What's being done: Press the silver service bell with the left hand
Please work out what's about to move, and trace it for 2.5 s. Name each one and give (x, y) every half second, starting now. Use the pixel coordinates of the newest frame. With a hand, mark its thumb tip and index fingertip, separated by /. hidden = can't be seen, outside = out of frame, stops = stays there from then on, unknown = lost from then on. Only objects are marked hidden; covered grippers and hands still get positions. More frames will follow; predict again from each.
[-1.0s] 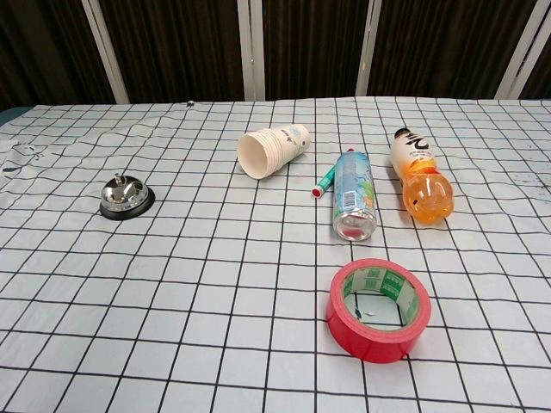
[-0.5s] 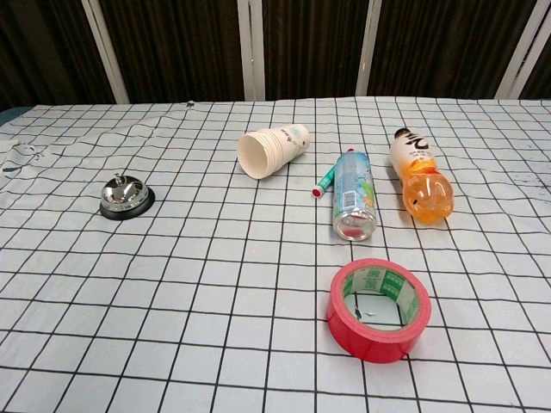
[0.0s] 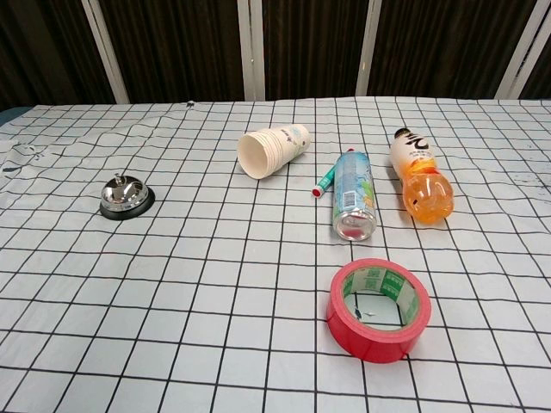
left robot hand: outside (2, 124)/(47, 90) (83, 166)/(117, 139) (123, 183)/(159, 163) (129, 179)/(166, 156) (131, 161)/(169, 131)

